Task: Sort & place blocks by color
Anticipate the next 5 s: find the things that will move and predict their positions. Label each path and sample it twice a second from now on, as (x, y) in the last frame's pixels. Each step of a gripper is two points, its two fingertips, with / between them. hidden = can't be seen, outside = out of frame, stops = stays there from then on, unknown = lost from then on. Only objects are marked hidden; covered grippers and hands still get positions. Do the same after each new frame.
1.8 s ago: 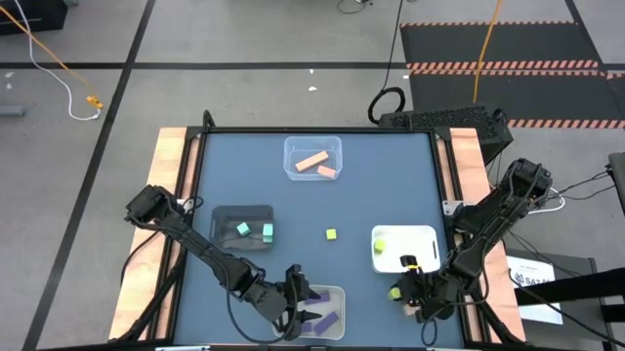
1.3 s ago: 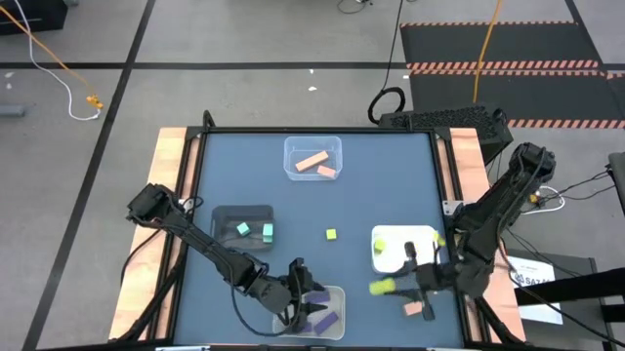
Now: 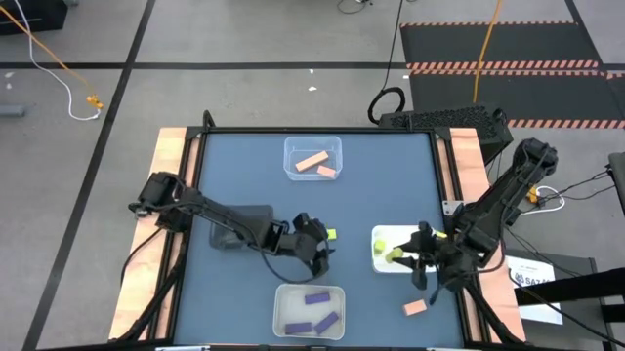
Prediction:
lime green square block: (331, 234) (331, 234) hidden hidden (338, 208) (334, 192) (339, 219) (348, 228) (349, 223) (355, 224) (374, 237)
robot's left gripper: (330, 236)/(336, 250) (331, 223)/(335, 239) (332, 223)/(334, 237) (333, 228)/(334, 237) (343, 204)/(346, 213) (327, 177)/(332, 188) (341, 218)/(343, 228) (349, 225)/(350, 235) (346, 216)/(350, 232) (339, 209)/(350, 230) (335, 214)/(345, 231)
robot's right gripper: (393, 259)/(394, 252) (395, 261)/(398, 246) (391, 258)/(395, 238) (391, 259)/(395, 239) (385, 259)/(389, 240) (374, 239)/(381, 221) (361, 236)/(366, 221) (341, 233)/(344, 221) (342, 226)/(342, 224) (349, 225)/(349, 222) (361, 246)/(362, 244)

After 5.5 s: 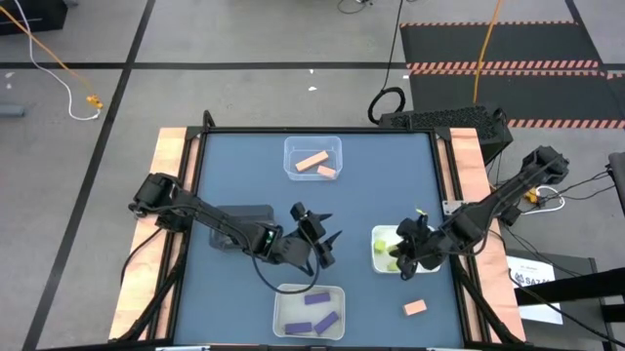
lime green square block: (393, 251) (386, 256) (385, 256) (385, 256) (385, 256) (385, 256) (385, 257) (386, 258) (386, 261) stops
short orange block: (414, 307) (414, 307) (414, 307) (414, 307) (414, 307) (414, 308) (413, 309) (405, 303) (391, 271) (376, 239) (362, 203)
robot's left gripper: (333, 215)/(343, 231) (328, 216)/(338, 231) (329, 220)/(338, 235) (330, 224)/(339, 239) (330, 225)/(339, 239) (330, 225)/(340, 239) (330, 226)/(340, 240) (327, 231)/(337, 245) (327, 233)/(336, 247) (328, 232)/(338, 246) (337, 206)/(347, 222)
robot's right gripper: (390, 254)/(390, 252) (389, 274)/(394, 263) (394, 303)/(378, 286) (396, 314)/(391, 298) (414, 334)/(405, 316) (420, 316)/(411, 302) (417, 316)/(408, 302) (410, 319)/(407, 311) (400, 318)/(396, 310) (375, 242)/(377, 232) (360, 207)/(363, 197)

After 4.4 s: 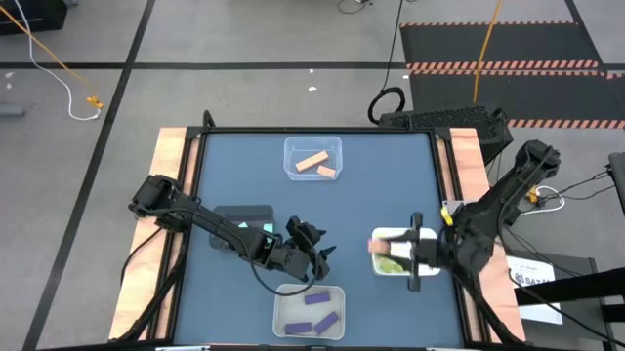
short orange block: (379, 246) (365, 210) (356, 191) (349, 186) (344, 184) (334, 165) (322, 135) (309, 146) (298, 158) (297, 169) (297, 170)
robot's left gripper: (327, 232)/(337, 247) (335, 215)/(345, 230) (342, 188)/(353, 202) (343, 175)/(354, 187) (348, 182)/(354, 189) (323, 150)/(330, 157) (321, 129)/(327, 139) (315, 151)/(319, 159) (294, 147)/(302, 153) (298, 151)/(302, 155) (289, 196)/(290, 203)
robot's right gripper: (379, 253)/(380, 243) (362, 214)/(365, 204) (353, 191)/(356, 183) (346, 192)/(348, 185) (344, 195)/(349, 182) (348, 206)/(355, 186) (351, 223)/(352, 204) (361, 233)/(358, 213) (371, 241)/(365, 223) (377, 246)/(369, 227) (381, 253)/(371, 235)

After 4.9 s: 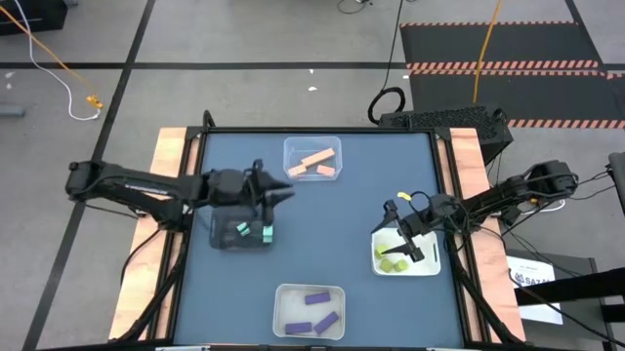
robot's left gripper: (294, 184)/(296, 192) (275, 218)/(275, 227) (266, 223)/(268, 231) (260, 230)/(260, 237) (258, 230)/(259, 238) (258, 230)/(259, 238) (259, 207)/(260, 214) (243, 173)/(246, 178) (211, 140)/(213, 142) (180, 125)/(183, 125) (170, 122)/(173, 121)
robot's right gripper: (380, 254)/(371, 235) (374, 241)/(368, 221) (374, 230)/(367, 211) (372, 230)/(366, 212) (371, 229)/(366, 210) (373, 228)/(367, 209) (380, 221)/(376, 202) (390, 211)/(389, 190) (405, 189)/(410, 168) (412, 161)/(424, 144) (416, 153)/(430, 137)

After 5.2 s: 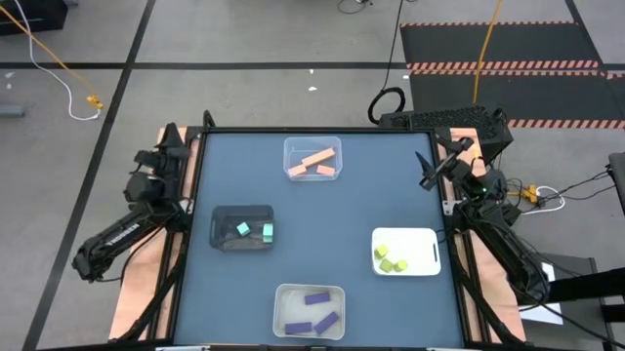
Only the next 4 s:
robot's left gripper: (170, 123)/(173, 122) (182, 128)/(186, 127) stops
robot's right gripper: (417, 151)/(431, 136) (425, 142)/(441, 129) stops

